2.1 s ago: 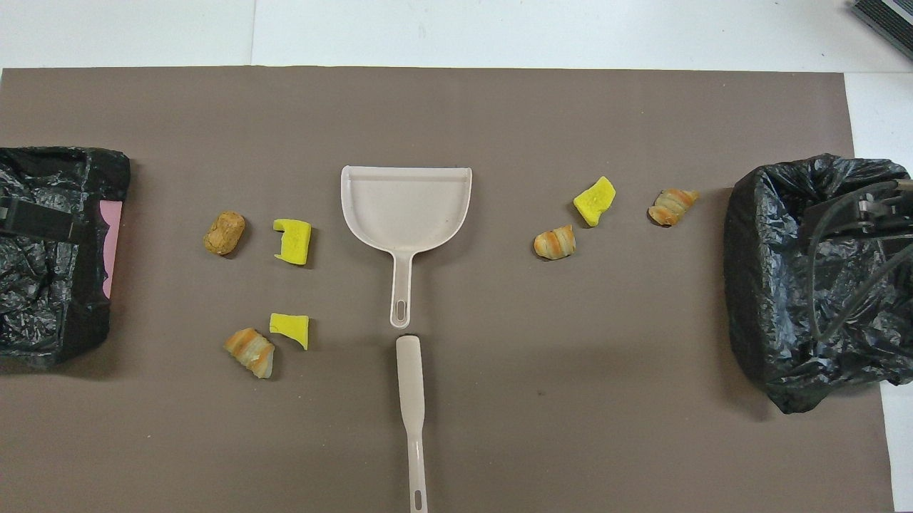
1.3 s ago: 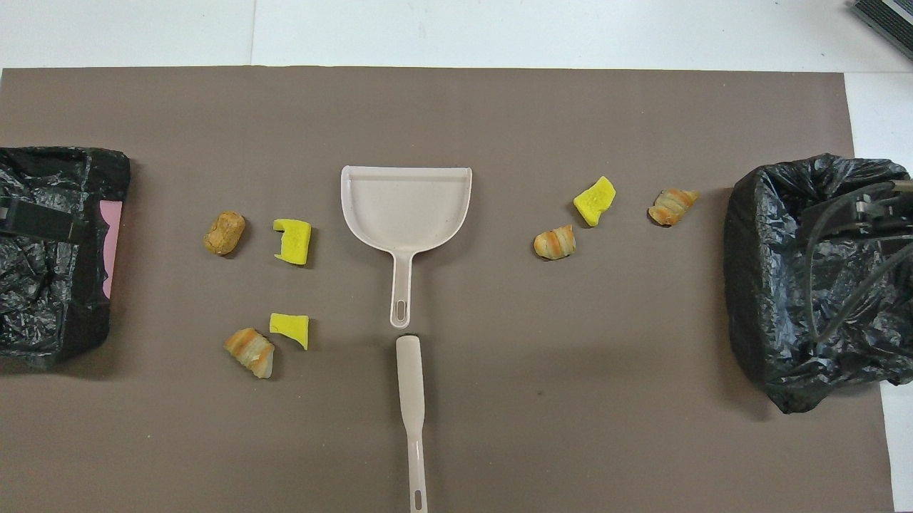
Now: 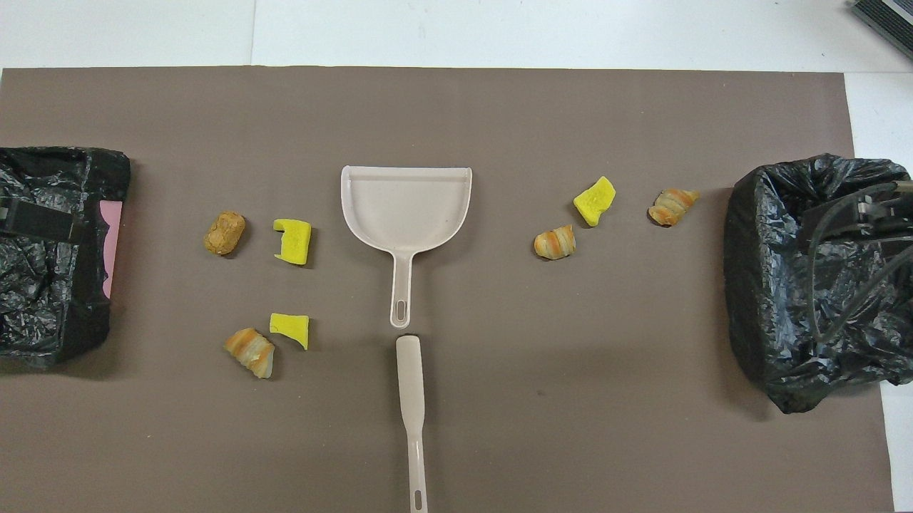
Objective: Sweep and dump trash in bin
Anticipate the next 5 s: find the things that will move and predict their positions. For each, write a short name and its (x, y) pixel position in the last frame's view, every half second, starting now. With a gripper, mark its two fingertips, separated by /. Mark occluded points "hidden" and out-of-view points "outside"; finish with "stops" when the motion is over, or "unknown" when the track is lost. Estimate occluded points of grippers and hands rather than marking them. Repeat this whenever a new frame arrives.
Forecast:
beige dustpan: (407, 222) (407, 222) (407, 222) (407, 222) (407, 222) (407, 222) (407, 222) (419, 212) (453, 195) (480, 195) (499, 217)
robot's left gripper: (72, 233)/outside (72, 233)/outside (72, 233)/outside (72, 233)/outside (72, 233)/outside (79, 234)/outside (72, 233)/outside (72, 233)/outside (72, 233)/outside (72, 233)/outside (91, 241)/(9, 228)
robot's right gripper: (883, 247)/(802, 240) (826, 235)/(752, 233) (680, 220)/(615, 226) (559, 235)/(498, 233) (476, 262)/(418, 255) (433, 283)/(380, 282) (416, 284)/(392, 284) (419, 279)/(402, 279) (483, 251)/(464, 253) (539, 249)/(523, 260) (582, 233)/(575, 249)

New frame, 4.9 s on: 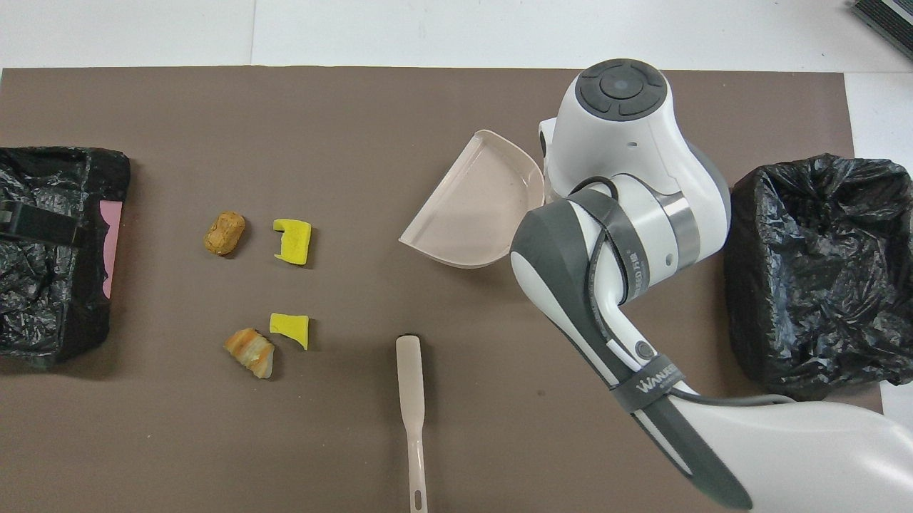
beige dustpan: (491, 214) (528, 232) (543, 266) (538, 279) (536, 283) (533, 285) (501, 289) (477, 289) (470, 288) stops
beige hand brush: (412, 422) (412, 422) (412, 422) (412, 422) (413, 422) (412, 412) (374, 362) (279, 313) (196, 281) (195, 271) (234, 279)
brown bread nugget: (224, 232) (224, 232) (224, 232) (224, 232) (224, 232) (224, 232) (224, 232) (224, 232) (224, 232) (232, 233) (265, 239)
robot's left gripper: (77, 237)/outside (258, 303)/(182, 290) (376, 411)/(311, 400) (434, 465)/(377, 460) (432, 472)/(397, 472) (420, 465)/(405, 465) (396, 408)/(380, 408) (290, 361)/(274, 362) (181, 327)/(165, 329) (196, 317)/(181, 317) (234, 325)/(219, 323)
robot's right gripper: (569, 239)/(560, 254) (614, 218)/(614, 236) (620, 235)/(624, 253) (615, 246)/(619, 263) (612, 249)/(617, 266) (612, 249)/(617, 267) (579, 258)/(583, 276) (548, 267)/(549, 285) stops

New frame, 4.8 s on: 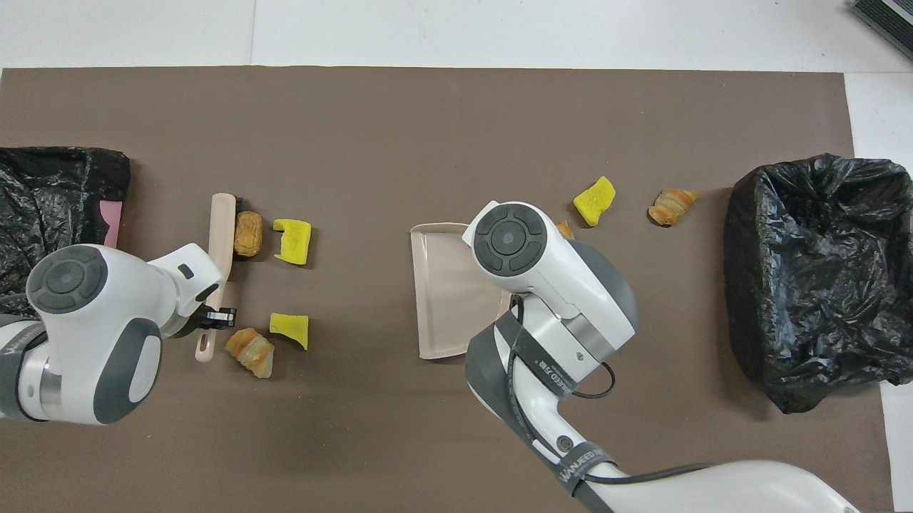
beige hand brush: (217, 274) (263, 288) (330, 313) (345, 324) (362, 335) (374, 345) (314, 361) (223, 391) (218, 400) (266, 365) (323, 334)
brown bread nugget: (247, 234) (294, 248) (360, 272) (374, 281) (391, 290) (408, 293) (393, 283) (381, 276) stops
notched yellow sponge piece: (292, 241) (327, 257) (388, 282) (402, 290) (417, 299) (440, 302) (449, 302) stops
yellow sponge wedge: (291, 329) (291, 329) hidden hidden (291, 329) (291, 329) (291, 329) (291, 329) (291, 329) (312, 316) (368, 297)
large striped croissant piece: (251, 352) (251, 352) hidden hidden (251, 352) (251, 352) hidden (251, 352) (253, 351) (282, 329) (343, 300)
robot's left gripper: (219, 321)/(204, 320) (258, 335)/(243, 332) (327, 360)/(312, 358) (350, 377)/(335, 375) (360, 382)/(345, 381) (403, 392)/(387, 392) (315, 414)/(297, 417) (233, 444)/(215, 451) (250, 441)/(235, 451) (299, 398)/(286, 406) (338, 370)/(324, 374)

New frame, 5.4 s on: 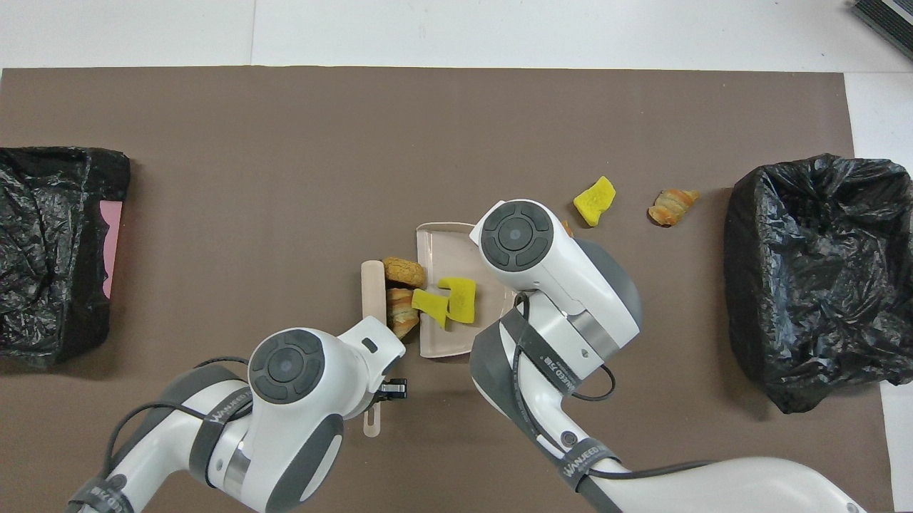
beige dustpan: (474, 288) (473, 287) (465, 268) (483, 247) (542, 228) (622, 212) (711, 213) (828, 244) (901, 269) (906, 288) (909, 295)
beige hand brush: (374, 345) (425, 359) (403, 352) (377, 365) (403, 419) (413, 454) stops
brown bread nugget: (404, 271) (458, 262) (455, 237) (475, 213) (535, 194) (615, 178) (705, 178) (827, 206) (898, 229) (850, 244) (788, 252)
notched yellow sponge piece: (459, 299) (492, 279) (488, 253) (509, 227) (571, 208) (656, 192) (718, 187) hidden hidden hidden (854, 256)
yellow sponge wedge: (431, 306) (483, 307) (477, 276) (498, 253) (562, 233) (647, 218) (708, 214) hidden hidden hidden (841, 289)
large striped croissant piece: (402, 312) (455, 324) (456, 305) (476, 283) (536, 265) (615, 251) (703, 253) (824, 283) (897, 307) (865, 322) (823, 329)
robot's left gripper: (381, 390)/(366, 390) (435, 407)/(420, 406) (416, 400)/(401, 401) (392, 409)/(376, 412) (411, 474)/(395, 476) (424, 510)/(409, 510) (429, 511)/outside (452, 409)/(397, 417) (382, 300)/(326, 300) (222, 248)/(157, 239) (127, 240)/(49, 228)
robot's right gripper: (547, 271)/(548, 288) (547, 271)/(548, 289) (539, 261)/(539, 278) (561, 239)/(560, 256) (626, 220)/(626, 238) (720, 203)/(720, 222) (821, 204)/(822, 224) outside outside outside outside

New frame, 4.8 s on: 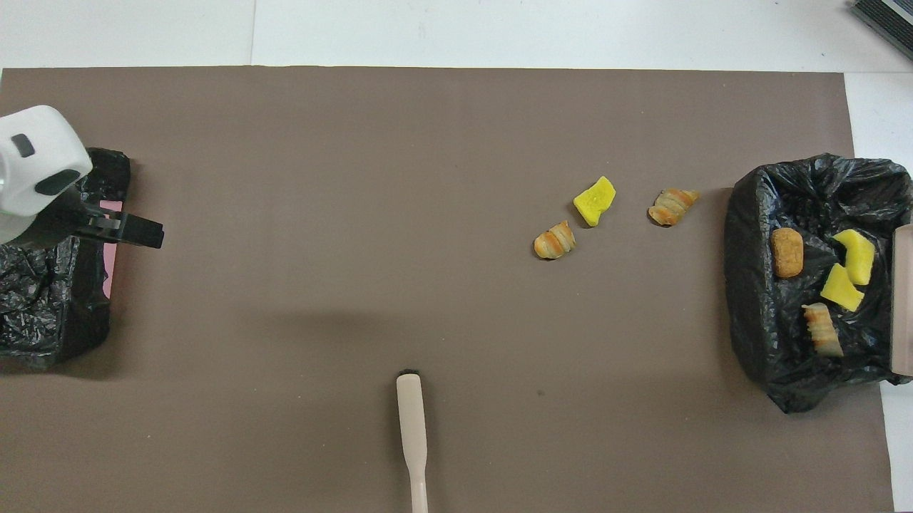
beige dustpan: (909, 299) (907, 286) (849, 260) (734, 231) (635, 211) (555, 199) (495, 197) (444, 201) (437, 202) stops
robot's left gripper: (154, 238)/(82, 226) (110, 247)/(29, 235) (97, 244)/(15, 232) (74, 235)/outside (74, 236)/outside (75, 238)/outside (76, 242)/outside (77, 242)/outside (78, 243)/outside (81, 241)/outside (136, 222)/(53, 206)
robot's right gripper: outside outside outside (836, 245)/(830, 265) (707, 250)/(695, 265) (594, 265)/(578, 272) (501, 266)/(483, 269) (453, 258)/(436, 259) (455, 259)/(423, 260) (466, 284)/(409, 287) (438, 392)/(380, 400)

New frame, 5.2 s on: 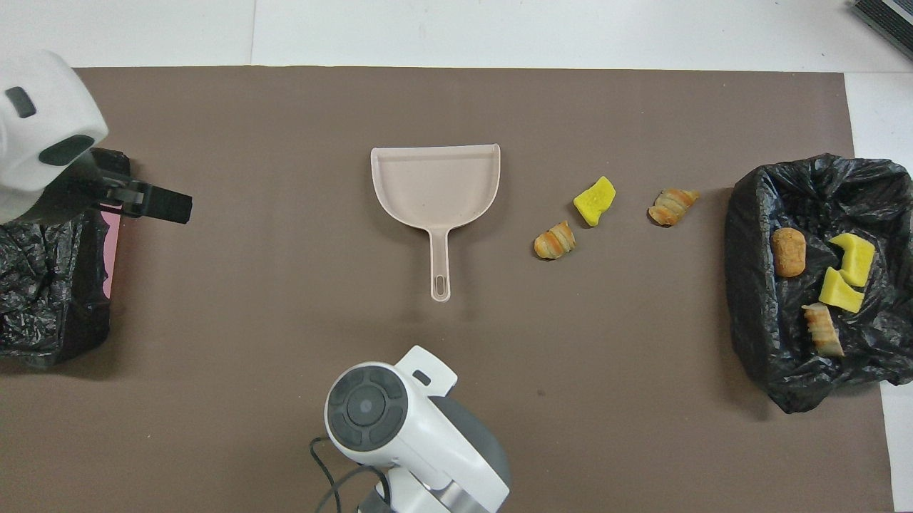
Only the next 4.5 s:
beige dustpan: (437, 202) (437, 202) (437, 202) (437, 202) (437, 202) (437, 198) (427, 190) (418, 206) (424, 236) (426, 249)
beige hand brush: (414, 457) (414, 457) (419, 456) (475, 439) (547, 380) (595, 316) (650, 269) (694, 252) (670, 256) (605, 271)
yellow sponge chunk: (593, 201) (593, 201) (593, 201) (593, 201) (593, 201) (593, 201) (593, 201) (593, 201) (583, 199) (545, 197)
tapered striped croissant piece: (672, 207) (672, 207) (672, 207) (672, 207) (672, 207) (672, 207) (672, 207) (672, 202) (641, 201) (570, 213)
robot's left gripper: (186, 208)/(106, 191) (300, 209)/(229, 192) (384, 226)/(321, 214) (452, 247)/(396, 243) (473, 273)/(426, 271) (440, 258)/(423, 256) (422, 245)/(405, 242) (370, 258)/(356, 246) (365, 275)/(358, 258) (360, 283)/(354, 267)
robot's right gripper: (436, 428)/(379, 437) (448, 495)/(398, 501) (431, 496)/(416, 497) (476, 481)/(461, 479) (547, 418)/(531, 415) (605, 347)/(589, 347) (680, 293)/(664, 295) (729, 278)/(713, 280) (689, 281)/(674, 284) (618, 301)/(604, 303)

